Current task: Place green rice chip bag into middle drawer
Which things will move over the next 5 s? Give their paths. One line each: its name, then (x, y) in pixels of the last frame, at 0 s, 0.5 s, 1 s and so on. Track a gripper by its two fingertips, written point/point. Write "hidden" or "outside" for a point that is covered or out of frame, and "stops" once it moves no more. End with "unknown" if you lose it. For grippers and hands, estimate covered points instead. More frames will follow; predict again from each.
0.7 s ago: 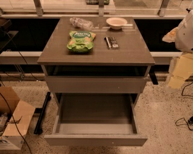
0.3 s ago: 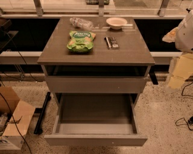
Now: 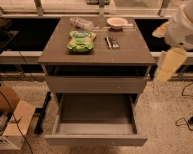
robot gripper: (157, 83)/(153, 34) (135, 70)/(132, 25) (123, 65)/(122, 22) (113, 63)/(114, 22) (91, 58)/(94, 26) (82, 54)/(87, 29) (78, 53)/(84, 30) (77, 52)/(83, 32) (80, 51)/(84, 35) (83, 47)/(84, 38) (86, 43)/(87, 38)

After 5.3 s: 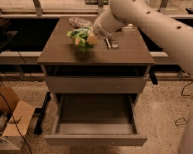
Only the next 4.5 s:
green rice chip bag: (83, 38) (83, 38) (90, 61) (94, 87) (92, 104) (89, 108) (92, 110) (90, 113) (88, 117) (81, 122)
robot gripper: (88, 42)/(88, 37) (93, 43)/(93, 37) (104, 65)/(103, 57) (111, 90)/(108, 81) (105, 106)/(103, 98) (97, 109)/(97, 103) (96, 110)/(96, 106) (93, 114)/(93, 110) (89, 117)/(89, 113) (82, 120)/(86, 114)

